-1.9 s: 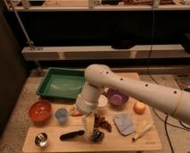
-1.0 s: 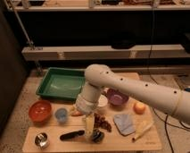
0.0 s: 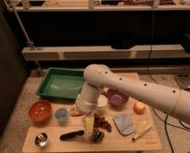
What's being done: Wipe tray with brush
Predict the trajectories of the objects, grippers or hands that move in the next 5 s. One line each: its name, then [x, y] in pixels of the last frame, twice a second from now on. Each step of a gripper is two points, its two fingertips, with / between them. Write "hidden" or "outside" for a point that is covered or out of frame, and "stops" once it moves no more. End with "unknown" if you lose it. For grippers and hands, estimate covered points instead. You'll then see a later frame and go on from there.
black dish brush: [83, 136] [83, 136] [83, 136] [83, 136] [83, 136] [83, 125] [83, 111] [83, 105] [80, 99] [68, 85] [57, 74]
bunch of dark grapes: [99, 121] [99, 121] [99, 121] [99, 121] [99, 121] [99, 119] [98, 116] stops
robot's right gripper: [85, 136]/[69, 116] [83, 142]/[70, 123] [81, 147]/[70, 128] [83, 145]/[74, 125] [82, 144]/[76, 130] [79, 137]/[78, 133] [82, 113]/[81, 112] [82, 104]/[82, 103] [80, 102]/[80, 101] [70, 86]/[70, 85] [53, 71]/[53, 70]

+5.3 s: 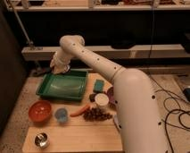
black dish brush: [52, 71] [50, 79] [51, 83] [57, 82] [62, 81] [65, 82] [58, 84] [42, 86] [36, 83] [49, 81] [66, 78]
robot's right gripper: [53, 70]/[52, 69] [52, 76]/[52, 75] [45, 84]/[45, 84] [46, 79]/[45, 78] [58, 78]/[57, 77] [68, 80]/[67, 79] [60, 84]/[59, 83] [40, 85]/[39, 84] [35, 82]/[34, 81] [48, 80]/[47, 79] [66, 77]/[66, 76]

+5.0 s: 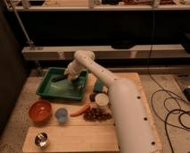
black dish brush: [66, 78] [72, 81] [63, 86] [47, 90] [47, 87] [58, 83] [65, 83] [60, 93] [52, 98] [51, 90] [54, 80]
robot's right gripper: [66, 77]/[66, 76] [75, 80]/[74, 79] [65, 85]/[65, 84] [45, 90]/[45, 89] [42, 83]/[41, 82] [55, 80]/[54, 79] [66, 81]/[66, 80] [60, 92]/[60, 91] [52, 98]/[52, 97] [51, 89]/[50, 88] [54, 78]/[53, 77]

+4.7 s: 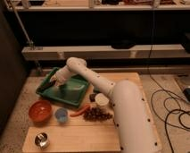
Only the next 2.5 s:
black dish brush: [52, 85] [58, 78] [68, 80] [68, 87] [58, 87] [48, 88]
robot's right gripper: [51, 84]/[51, 83] [57, 76]/[57, 75] [68, 79]/[68, 78] [68, 88]/[67, 87] [51, 91]/[51, 90] [42, 87]/[41, 86]

